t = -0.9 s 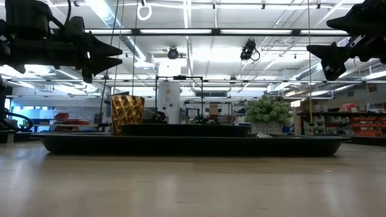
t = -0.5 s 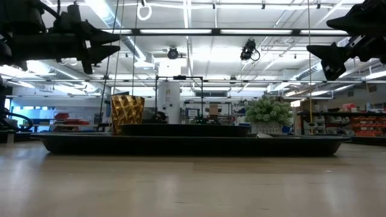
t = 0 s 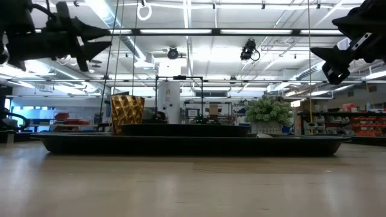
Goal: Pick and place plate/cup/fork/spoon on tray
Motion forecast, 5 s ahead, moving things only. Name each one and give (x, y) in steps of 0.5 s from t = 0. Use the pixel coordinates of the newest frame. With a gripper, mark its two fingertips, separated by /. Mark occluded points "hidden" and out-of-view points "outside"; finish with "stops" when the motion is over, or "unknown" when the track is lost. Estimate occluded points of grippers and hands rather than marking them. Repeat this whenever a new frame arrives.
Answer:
robot's left gripper: (114, 47)/(113, 37) (107, 35)/(105, 25) (111, 33)/(108, 23) (113, 39)/(111, 29) (114, 43)/(112, 33) (114, 44)/(112, 34) (114, 44)/(112, 34) (114, 43)/(112, 33) (113, 46)/(113, 37) (113, 46)/(113, 36) (107, 54)/(110, 47)
robot's right gripper: (333, 23)/(312, 50) (333, 19)/(312, 46) (332, 20)/(311, 47) (343, 14)/(317, 43) (349, 11)/(320, 41) (356, 7)/(325, 39) (357, 6)/(326, 38) outside/(325, 27) outside/(323, 28) (354, 2)/(324, 31) (342, 24)/(322, 45)

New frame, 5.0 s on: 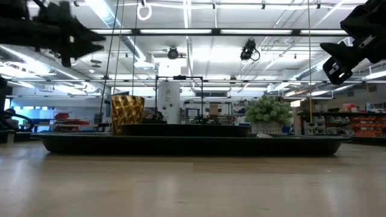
robot's left gripper: (107, 54)/(110, 47) (104, 39)/(104, 29) (104, 33)/(101, 23) (101, 26)/(96, 15) (104, 59)/(102, 53) (90, 39)/(76, 28) (67, 31)/(42, 18) (83, 39)/(64, 30) (81, 44)/(65, 27) stops
robot's right gripper: (342, 24)/(322, 45) (336, 25)/(318, 46) (337, 26)/(318, 47) (337, 26)/(318, 47) (334, 30)/(322, 43) (325, 41)/(321, 46) stops

